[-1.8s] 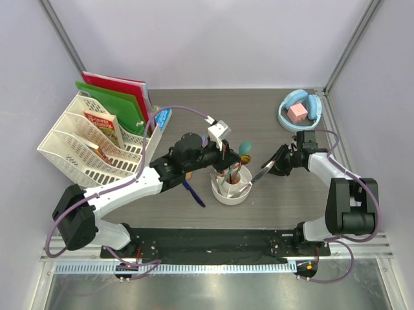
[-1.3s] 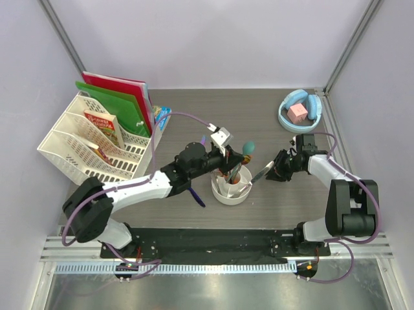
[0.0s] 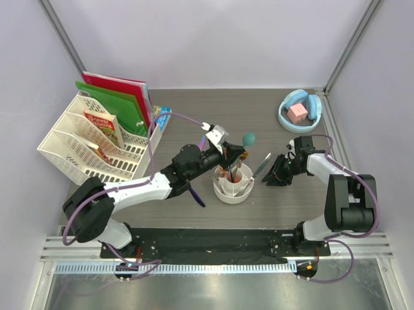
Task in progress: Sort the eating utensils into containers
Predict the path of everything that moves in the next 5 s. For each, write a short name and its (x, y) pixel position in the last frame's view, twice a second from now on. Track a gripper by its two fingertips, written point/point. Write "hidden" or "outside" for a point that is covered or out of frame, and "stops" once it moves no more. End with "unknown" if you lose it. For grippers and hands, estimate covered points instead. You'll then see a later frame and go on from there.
silver knife: (256, 174) (256, 175) (257, 176) (257, 176) (252, 170) (248, 164) stops
teal spoon: (243, 153) (241, 153) (239, 153) (237, 154) (236, 159) (236, 163) stops
robot's left gripper: (244, 149)/(244, 149) (239, 153)/(239, 153) (238, 147)/(238, 147) (238, 153)/(238, 153) (234, 158)/(236, 160) (231, 156)/(236, 161) (222, 122)/(231, 127) (178, 125)/(189, 125) (181, 138)/(190, 138) (184, 155)/(192, 155) (187, 160)/(195, 161)
robot's right gripper: (263, 180)/(267, 183) (263, 182)/(267, 185) (264, 184)/(268, 187) (264, 185)/(268, 188) (263, 188)/(267, 191) (263, 188)/(267, 191) (262, 183)/(265, 186) (262, 159)/(265, 162) (264, 154)/(267, 158) (263, 156)/(266, 160) (262, 158)/(265, 161)

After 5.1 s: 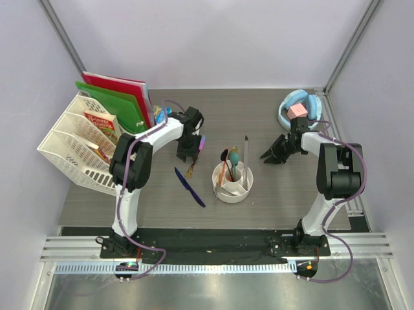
iridescent pink knife: (196, 157) (196, 158) (196, 160) (201, 162) (205, 163) (205, 163) (206, 164) (208, 167) stops
robot's left gripper: (187, 162)/(195, 163) (192, 166)/(196, 166) (194, 170)/(194, 170) (195, 164)/(195, 164) (199, 164)/(201, 164) (202, 166)/(206, 166) (206, 167)/(206, 167) (204, 175)/(204, 175) (203, 171)/(207, 171) (206, 170)/(210, 170) (210, 174)/(210, 174)
robot's right gripper: (262, 158)/(265, 161) (260, 157)/(263, 161) (262, 158)/(265, 162) (261, 161)/(264, 165) (260, 165)/(263, 168) (260, 168)/(263, 171) stops

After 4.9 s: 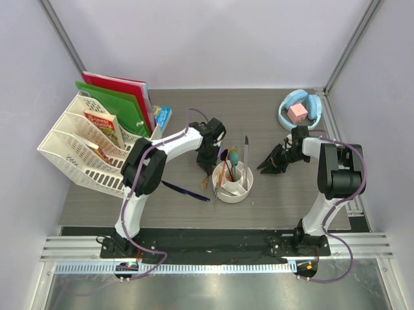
dark blue knife: (186, 191) (186, 191) (186, 191) (186, 191) (186, 191) (186, 191) (188, 190) (189, 188) (189, 181) (188, 174) (188, 166)
robot's left gripper: (210, 174)/(210, 174) (203, 172)/(203, 172) (197, 168)/(199, 168) (184, 173)/(190, 172) (189, 194)/(196, 190) (192, 195)/(198, 191) (188, 195)/(194, 191) (194, 193)/(194, 193) (195, 178)/(195, 178) (191, 172)/(191, 172) (190, 170)/(190, 170)
robot's right gripper: (258, 168)/(261, 172) (258, 168)/(261, 172) (252, 170)/(255, 174) (249, 171)/(252, 174) (247, 170)/(250, 173) stops

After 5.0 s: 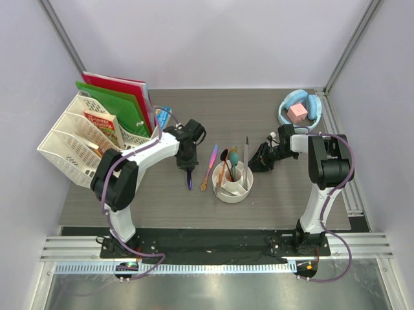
white round utensil caddy: (232, 183) (232, 184) (231, 185) (231, 185) (231, 185) (231, 185) (231, 185) (231, 185) (226, 186) stops
dark blue knife: (188, 167) (191, 145) (194, 123) (228, 129) (243, 124) (252, 152) (251, 166) (252, 170) (247, 179) (245, 183) (245, 183)
silver knife: (246, 162) (245, 163) (243, 164) (243, 165) (249, 168) (252, 172) (254, 174) (255, 177) (250, 181) (248, 183) (248, 183)
robot's left gripper: (190, 170)/(190, 170) (191, 154)/(192, 154) (194, 132)/(195, 132) (228, 142)/(229, 142) (244, 134)/(244, 134) (251, 160)/(251, 160) (246, 180)/(246, 181) (248, 180)/(248, 180) (238, 190)/(238, 191) (232, 186)/(237, 191) (210, 142)/(220, 146)
robot's right gripper: (246, 167)/(248, 170) (240, 170)/(243, 173) (231, 171)/(234, 174) (230, 169)/(232, 173) (230, 168)/(232, 172) (234, 167)/(236, 171) (238, 170)/(240, 173) (241, 175)/(244, 178) stops

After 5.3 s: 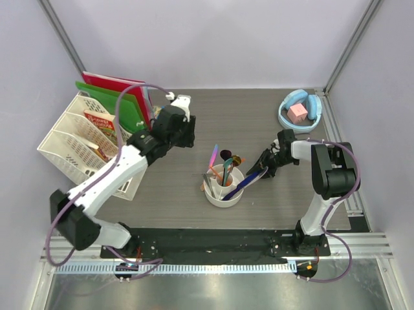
iridescent pink knife: (209, 167) (209, 167) (209, 167) (213, 168) (211, 165) (211, 162) (219, 158) (220, 157) (220, 157) (224, 158) (223, 160)
robot's left gripper: (184, 135)/(195, 137) (204, 152)/(213, 154) (208, 162)/(215, 164) (212, 171)/(215, 172) (212, 168)/(213, 168) (209, 162)/(209, 162) (227, 150)/(227, 150) (208, 162)/(212, 162) (201, 164)/(203, 164) (217, 172)/(217, 172) (209, 170)/(209, 170)
robot's right gripper: (248, 174)/(251, 177) (258, 172)/(260, 175) (255, 168)/(258, 171) (254, 165)/(256, 168) (254, 165)/(256, 168) (254, 164)/(256, 168) (257, 177)/(260, 180) stops

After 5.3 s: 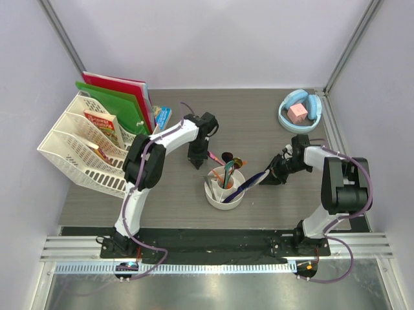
white round utensil caddy: (225, 189) (225, 189) (225, 189) (225, 189) (225, 189) (225, 189) (225, 189) (225, 189) (223, 189) (219, 190) (213, 192)
dark blue knife: (245, 186) (245, 186) (245, 186) (245, 186) (245, 186) (245, 186) (245, 186) (245, 186) (243, 186) (240, 185) (227, 175)
iridescent pink knife: (221, 161) (221, 161) (222, 161) (223, 161) (228, 159) (235, 157) stops
silver knife: (249, 186) (249, 186) (249, 186) (249, 186) (249, 186) (249, 186) (249, 186) (249, 186) (248, 186) (244, 184) (229, 174)
teal spoon: (228, 172) (228, 172) (228, 172) (228, 172) (228, 172) (228, 172) (228, 172) (228, 172) (226, 173) (221, 173) (209, 177)
gold spoon: (234, 169) (234, 169) (234, 169) (234, 169) (234, 169) (234, 169) (234, 169) (234, 169) (233, 169) (228, 170) (211, 172)
dark purple spoon: (227, 165) (227, 165) (227, 165) (227, 165) (227, 165) (227, 165) (227, 165) (227, 165) (225, 166) (219, 167) (204, 174)
robot's left gripper: (198, 168)/(198, 168) (208, 154)/(208, 154) (212, 156)/(212, 156) (214, 156)/(214, 156) (223, 159)/(223, 159) (232, 160)/(232, 160) (226, 168)/(226, 168) (240, 166)/(240, 166) (226, 167)/(226, 167) (200, 158)/(200, 158) (184, 145)/(186, 145)
robot's right gripper: (257, 179)/(260, 183) (257, 180)/(260, 183) (257, 179)/(259, 182) (257, 179)/(259, 182) (256, 179)/(259, 182) (257, 178)/(260, 181) (257, 177)/(260, 180) (257, 179)/(260, 182) (253, 183)/(256, 187) (238, 182)/(242, 185) (223, 169)/(227, 172)

